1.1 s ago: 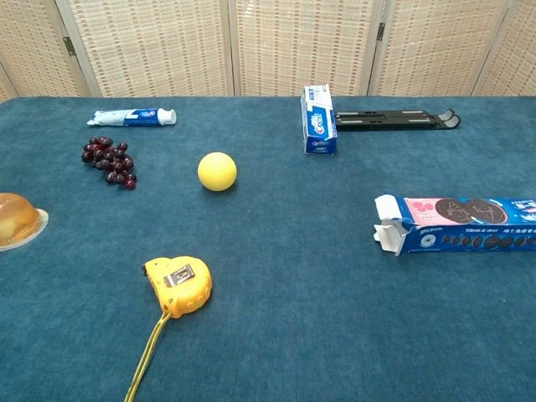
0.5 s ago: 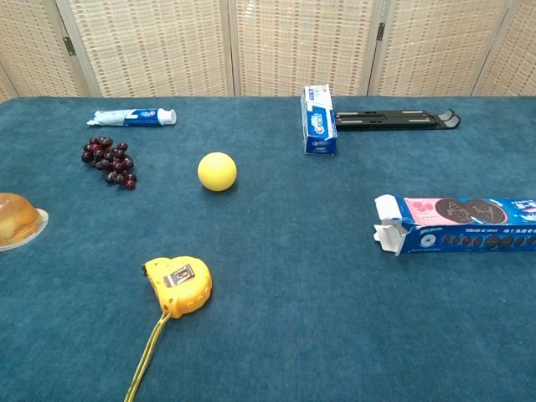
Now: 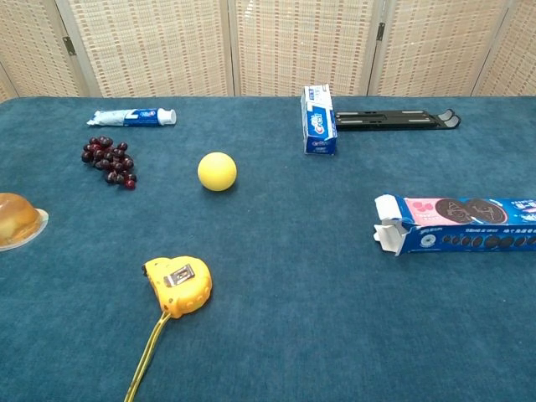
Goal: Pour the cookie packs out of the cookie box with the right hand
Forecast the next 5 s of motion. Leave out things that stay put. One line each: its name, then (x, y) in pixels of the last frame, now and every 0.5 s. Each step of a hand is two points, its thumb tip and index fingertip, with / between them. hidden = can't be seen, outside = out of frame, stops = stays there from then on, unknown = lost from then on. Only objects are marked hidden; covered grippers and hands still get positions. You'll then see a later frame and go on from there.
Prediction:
blue and pink cookie box: (463, 224) (463, 224) (463, 224) (463, 224) (462, 222) (460, 212) (461, 195) (474, 170) (496, 144) (508, 153) (459, 105)
right hand: outside outside outside outside (534, 228)/(518, 160) (534, 212)/(514, 142) (534, 178)/(518, 102) (534, 152)/(526, 71) outside outside outside

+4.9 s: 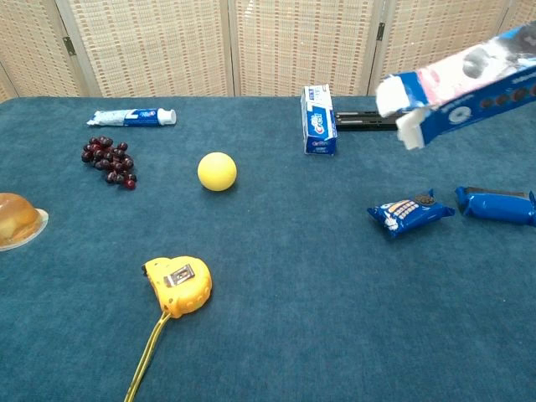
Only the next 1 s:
blue and pink cookie box: (466, 87) (431, 178) (452, 271)
right hand: outside (534, 166)/(490, 82) (534, 230)/(514, 157)

